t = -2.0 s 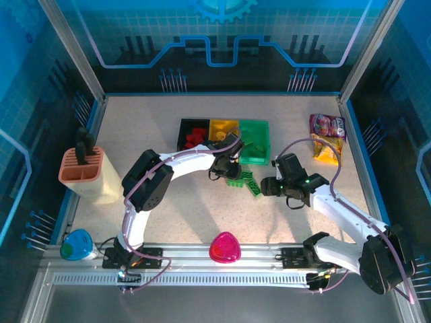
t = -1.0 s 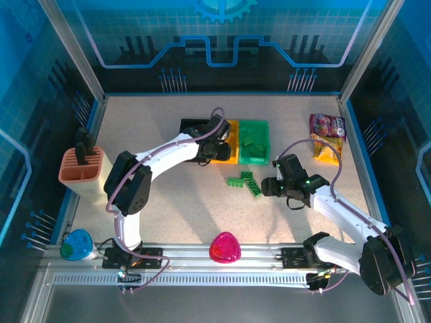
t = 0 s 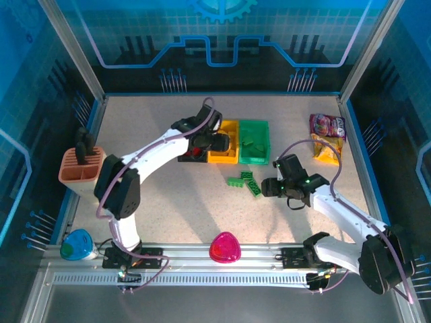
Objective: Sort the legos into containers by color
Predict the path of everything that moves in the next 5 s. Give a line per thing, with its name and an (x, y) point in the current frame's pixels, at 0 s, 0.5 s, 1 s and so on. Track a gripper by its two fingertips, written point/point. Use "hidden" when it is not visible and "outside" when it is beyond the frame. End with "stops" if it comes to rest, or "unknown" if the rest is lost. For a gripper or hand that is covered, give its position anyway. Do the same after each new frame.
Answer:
long green lego brick: (253, 188) (253, 188) (253, 188) hidden hidden (259, 145) hidden hidden hidden hidden hidden
robot's left gripper: (211, 143)/(224, 145) (199, 166)/(211, 167) (191, 180)/(202, 180) (191, 180)/(201, 180) (192, 187)/(203, 188) (196, 194)/(206, 196) (192, 191)/(202, 193) (192, 191)/(202, 193) (192, 191)/(202, 193) (190, 194)/(200, 196) (190, 194)/(200, 196)
robot's right gripper: (266, 188)/(280, 187) (254, 187)/(269, 185) (248, 190)/(261, 187) (252, 189)/(258, 186) (257, 154)/(263, 152) (252, 139)/(258, 137) (243, 143)/(258, 140) (245, 163)/(263, 160) (241, 171)/(259, 170) (240, 176)/(255, 175) (243, 177)/(253, 176)

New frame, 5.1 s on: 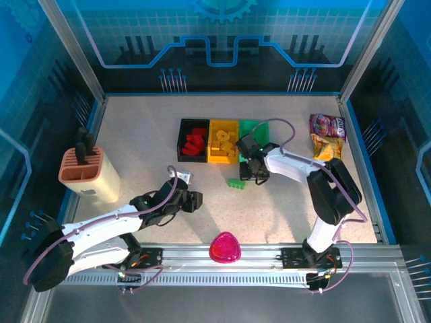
long green lego brick: (236, 184) (236, 184) (236, 184) (236, 184) (236, 184) (236, 184) (238, 186) hidden hidden (252, 142) (249, 142)
robot's left gripper: (190, 194)/(200, 196) (191, 195)/(201, 197) (190, 195)/(200, 197) (190, 194)/(200, 196) (191, 193)/(201, 195) (186, 187)/(196, 189) (184, 188)/(194, 190) (182, 188)/(193, 190) (180, 187)/(191, 189) (179, 186)/(190, 188) (172, 184)/(187, 187)
robot's right gripper: (246, 176)/(256, 175) (255, 140)/(265, 141) (252, 123)/(271, 123) (248, 145)/(269, 143) (235, 171)/(253, 163) (230, 185)/(244, 175) (235, 189)/(239, 185) (243, 160)/(247, 157) (255, 135)/(260, 134) (249, 132)/(259, 130) (250, 130)/(270, 128)

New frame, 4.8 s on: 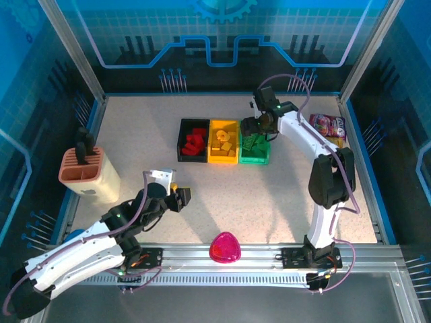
robot's left gripper: (176, 186)/(188, 188) (167, 178)/(186, 182) (152, 167)/(179, 171) (137, 167)/(163, 170) (125, 176)/(152, 174) (117, 179)/(145, 173) (117, 173)/(144, 167) (119, 170)/(146, 165) (128, 167)/(154, 166) (131, 161)/(156, 159) (137, 155)/(162, 155)
robot's right gripper: (246, 131)/(265, 129) (259, 127)/(281, 124) (277, 143)/(304, 138) (293, 168)/(321, 167) (291, 178)/(318, 178) (296, 170)/(323, 173) (296, 166)/(322, 169) (296, 162)/(322, 166) (299, 159)/(324, 165) (304, 160)/(328, 168) (280, 156)/(304, 155)

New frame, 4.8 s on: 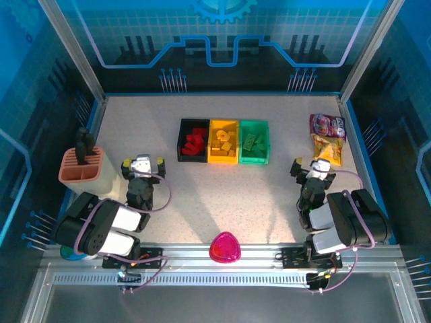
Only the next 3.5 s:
robot's left gripper: (131, 159)/(156, 157) (141, 154)/(164, 155) (134, 144)/(157, 143) (139, 149)/(162, 148) stops
robot's right gripper: (302, 159)/(326, 166) (276, 157)/(300, 153) (283, 145)/(306, 143) (282, 151)/(305, 149) stops

